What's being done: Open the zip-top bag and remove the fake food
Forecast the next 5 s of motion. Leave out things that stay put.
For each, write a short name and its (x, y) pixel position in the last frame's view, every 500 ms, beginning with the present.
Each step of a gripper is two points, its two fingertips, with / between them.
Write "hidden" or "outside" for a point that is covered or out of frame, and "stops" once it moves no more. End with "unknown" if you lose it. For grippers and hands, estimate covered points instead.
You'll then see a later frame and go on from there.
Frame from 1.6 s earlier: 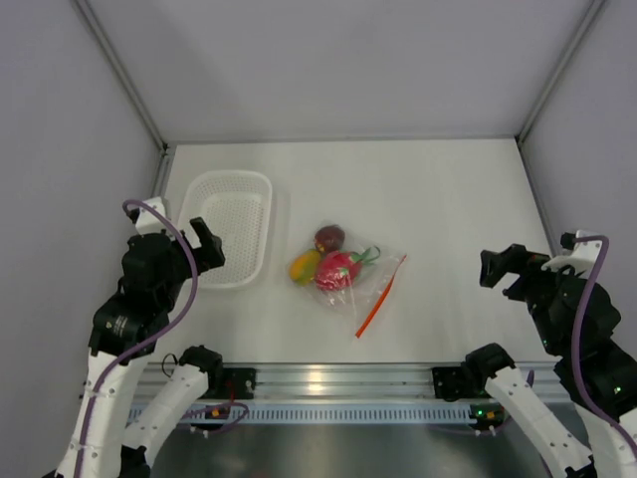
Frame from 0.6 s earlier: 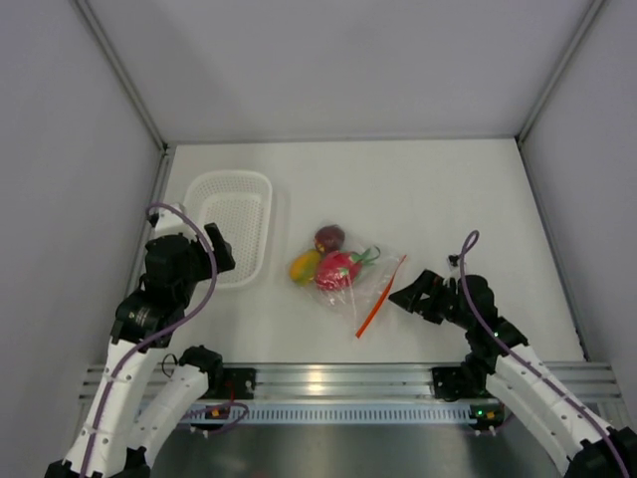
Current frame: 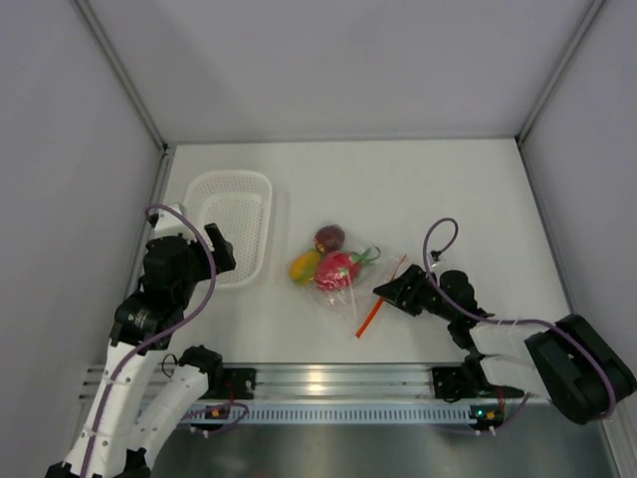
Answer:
clear zip-top bag with orange seal: (350, 276) (369, 260) (387, 244) (414, 255) (391, 289) (394, 289) (399, 293) (403, 297) (402, 303) (396, 304) (402, 307)
red toy dragon fruit: (339, 270) (361, 259) (383, 248) (419, 259) (389, 294) (391, 292) (395, 297) (398, 302) (397, 308) (387, 309) (396, 311)
dark purple toy fruit: (329, 239) hidden hidden hidden (354, 303) (355, 295) (356, 301) (357, 307) (357, 316) (345, 316) (356, 320)
yellow-green toy mango: (306, 266) (334, 265) (362, 264) (405, 281) (402, 322) (401, 319) (404, 325) (407, 332) (409, 340) (395, 341) (409, 342)
robot's left gripper: (193, 255)/(229, 245) (197, 253)/(233, 244) (204, 232)/(241, 224) (264, 195)/(289, 194) (332, 211)/(344, 235) (347, 252)/(350, 279) (354, 250)/(361, 276) (357, 253)/(360, 271) (357, 257)/(359, 272) (355, 261)/(355, 269) (355, 259)/(355, 277)
robot's right gripper: (374, 289)/(384, 296) (369, 286)/(370, 287) (382, 235)/(383, 235) (412, 227)/(412, 227) (397, 277)/(397, 277) (406, 276)/(406, 275) (409, 277)/(410, 276) (410, 281)/(411, 281) (407, 285)/(407, 284) stops

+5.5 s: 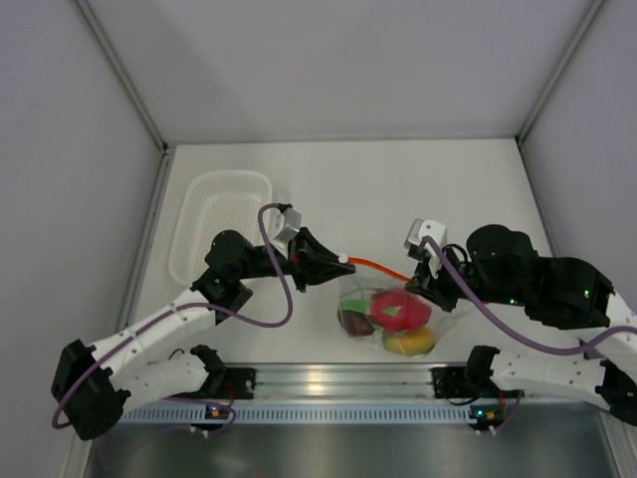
clear zip-top bag with orange seal: (402, 307) (396, 306) (358, 304) (385, 311) (382, 313) (378, 313) (374, 312) (364, 290) (359, 275) (360, 281) (362, 291)
red toy dragon fruit: (396, 311) (393, 311) (362, 308) (382, 317) (378, 319) (375, 316) (373, 314) (367, 294) (363, 282) (363, 289) (365, 296)
dark purple toy fruit: (355, 321) (351, 323) (315, 315) (339, 328) (336, 333) (334, 332) (333, 331) (327, 298) (324, 280) (323, 290) (324, 309)
yellow-green toy mango: (409, 342) (402, 340) (356, 332) (383, 344) (381, 347) (379, 346) (378, 345) (368, 321) (362, 309) (362, 318) (367, 325)
robot's left gripper: (355, 268)/(355, 268) (355, 269)/(355, 269) (359, 272)/(359, 272) (362, 280)/(362, 280) (362, 280)/(362, 280) (362, 280)/(362, 280) (359, 272)/(359, 272) (342, 238)/(342, 238) (329, 226)/(329, 226) (341, 239)/(341, 239) (350, 258)/(350, 258)
robot's right gripper: (406, 286)/(406, 285) (404, 284)/(405, 280) (369, 275)/(375, 259) (343, 275)/(346, 264) (347, 271)/(350, 261) (348, 269)/(349, 267) (362, 273)/(363, 271) (401, 274)/(402, 272) (415, 285)/(416, 283) (409, 288)/(416, 279) (397, 253)/(411, 239)

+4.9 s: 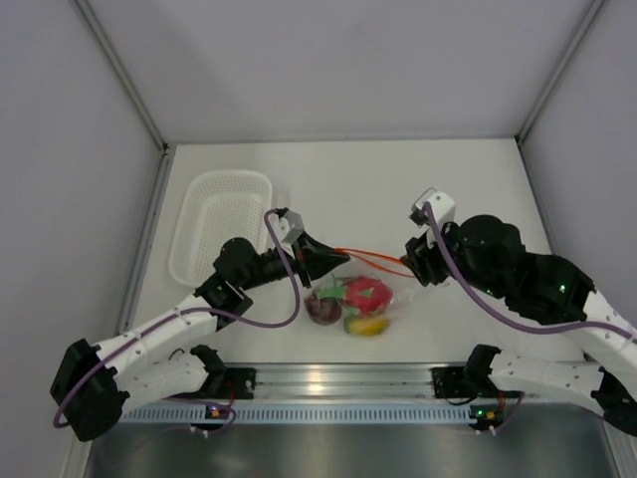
clear zip-top bag with orange seal: (360, 291) (368, 294) (371, 292) (379, 256) (393, 258) (391, 266) (395, 267) (391, 261) (386, 261) (389, 263) (399, 273)
red toy dragon fruit: (364, 296) (367, 299) (370, 299) (378, 266) (386, 273) (376, 274) (381, 276) (384, 272) (380, 273) (381, 276) (393, 286)
dark purple toy fruit: (323, 308) (326, 314) (329, 312) (371, 247) (419, 266) (416, 273) (419, 270) (419, 268) (414, 266) (414, 268) (427, 278)
yellow-green toy mango: (366, 325) (370, 328) (371, 328) (375, 296) (380, 300) (384, 306) (395, 307) (399, 301) (397, 300) (399, 302) (411, 313)
robot's left gripper: (349, 256)/(349, 256) (352, 260)/(352, 260) (356, 261)/(356, 261) (373, 203)/(374, 204) (333, 196)/(360, 205) (354, 229)/(375, 237) (359, 245)/(366, 247) (347, 238)/(347, 238) (328, 231)/(344, 233) (360, 224)/(372, 228) (387, 251)/(400, 256)
robot's right gripper: (401, 256)/(414, 243) (390, 263)/(406, 246) (394, 261)/(395, 260) (398, 246)/(399, 246) (387, 227)/(388, 227) (389, 226)/(389, 226) (392, 226)/(393, 226) (418, 232)/(419, 232) (408, 236)/(409, 236) (399, 237)/(399, 237) (407, 241)/(408, 241)

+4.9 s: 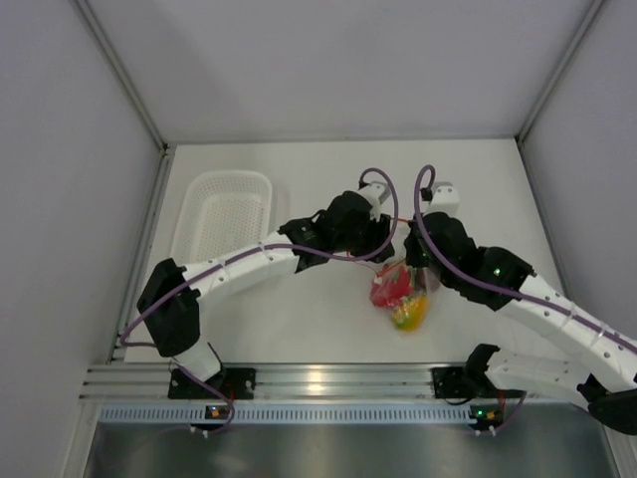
clear zip-top bag with orange seal: (398, 273) (403, 275) (416, 286) (425, 294) (430, 299) (430, 299) (429, 298) (417, 298) (399, 293) (383, 288) (375, 286)
red toy dragon fruit: (392, 286) (397, 288) (408, 296) (418, 305) (423, 310) (424, 309) (423, 307) (406, 309) (384, 309) (369, 305) (365, 299)
dark purple toy fruit: (427, 278) (428, 280) (438, 291) (444, 297) (448, 301) hidden hidden (438, 304) (419, 301) (400, 298) hidden
yellow-green toy mango: (410, 313) (416, 313) (427, 321) (439, 329) (445, 334) (445, 334) (442, 332) (428, 334) (408, 335) (392, 330) (388, 322)
robot's left gripper: (382, 248)/(393, 253) (394, 258)/(412, 264) (399, 276)/(423, 284) (413, 286)/(440, 296) (420, 289)/(440, 295) (416, 286)/(444, 294) (425, 280)/(443, 284) (409, 281)/(427, 286) (392, 279)/(409, 287) (379, 266)/(397, 276) (371, 262)/(389, 272)
robot's right gripper: (406, 240)/(407, 240) (414, 241)/(414, 241) (424, 255)/(425, 255) (432, 262)/(433, 262) (433, 263)/(434, 263) (425, 267)/(425, 267) (428, 268)/(429, 268) (429, 268)/(429, 268) (418, 251)/(419, 250) (395, 244)/(396, 243) (404, 248)/(404, 248)

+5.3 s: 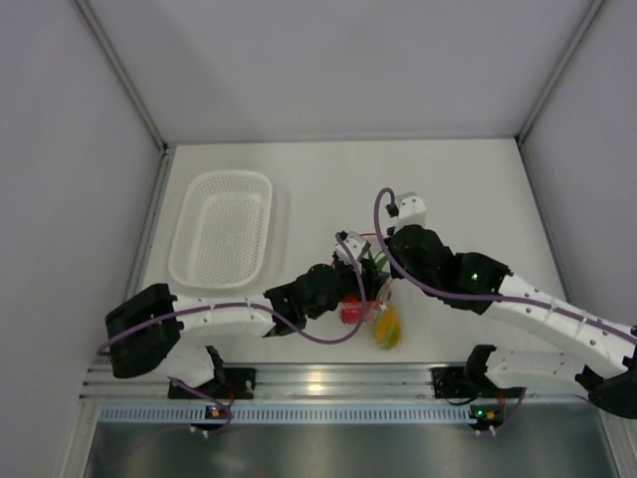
clear zip-top bag with orange seal: (370, 289) (361, 289) (356, 292) (353, 301) (358, 291) (369, 276) (381, 279) (375, 275) (369, 272) (367, 272) (375, 275)
red toy dragon fruit: (359, 301) (348, 296) (344, 292) (342, 278) (330, 260) (279, 230) (240, 216) (243, 221) stops
dark purple toy fruit: (379, 291) hidden hidden (342, 310) (348, 295) (365, 277) (377, 272) (369, 271) (361, 270) (363, 272) (369, 273)
yellow-green toy mango: (387, 328) (378, 326) (372, 328) (368, 337) (371, 327) (387, 312) (410, 300) (399, 299) (388, 299) (386, 305) (392, 309)
robot's left gripper: (373, 262)/(389, 274) (353, 251)/(371, 261) (347, 250)/(364, 261) (340, 232)/(358, 241) (328, 214)/(346, 220) (239, 192)/(260, 182) (219, 194)/(238, 188) (218, 211)/(247, 201) (225, 180)/(256, 166) (330, 220)/(357, 222) (373, 245)/(381, 245)
robot's right gripper: (390, 251)/(391, 251) (390, 245)/(390, 245) (379, 247)/(379, 247) (370, 257)/(370, 256) (377, 250)/(378, 250) (392, 241)/(393, 241) (392, 241)/(393, 241) (387, 244)/(388, 244) (383, 236)/(384, 236) (381, 235)/(382, 235) (389, 237)/(390, 237)

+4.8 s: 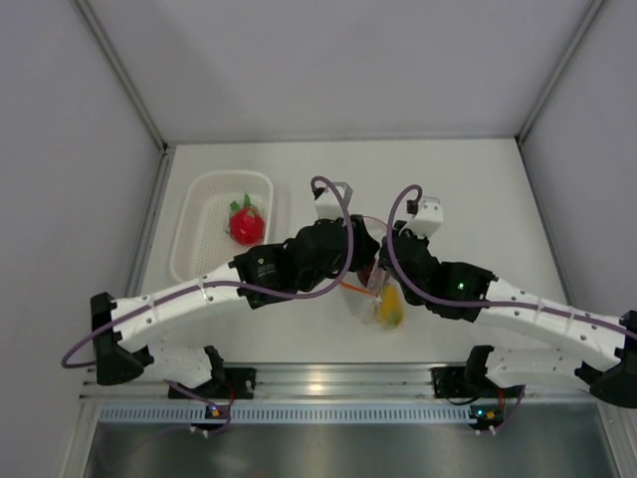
clear zip-top bag with orange seal: (371, 273) (380, 278) (389, 279) (398, 281) (396, 281) (388, 286) (395, 287) (403, 289) (414, 285) (427, 278) (425, 276)
yellow-green toy mango: (390, 307) (394, 311) (407, 313) (421, 305) (422, 299) (408, 322) (406, 327) (412, 328) (418, 322) (425, 313) (419, 312)
robot's left gripper: (363, 243)/(377, 244) (388, 256)/(388, 256) (401, 276)/(401, 276) (405, 303)/(405, 303) (393, 293)/(394, 294) (374, 285)/(392, 293) (386, 294)/(407, 301) (394, 299)/(423, 306) (403, 294)/(433, 299) (424, 282)/(457, 287) (421, 277)/(450, 283)
robot's right gripper: (385, 237)/(386, 237) (395, 240)/(396, 240) (401, 249)/(402, 249) (408, 242)/(409, 242) (402, 248)/(403, 247) (397, 260)/(398, 260) (410, 265)/(410, 265) (417, 277)/(417, 277) (434, 281)/(435, 282) (440, 284)/(441, 284) (442, 286)/(443, 286)

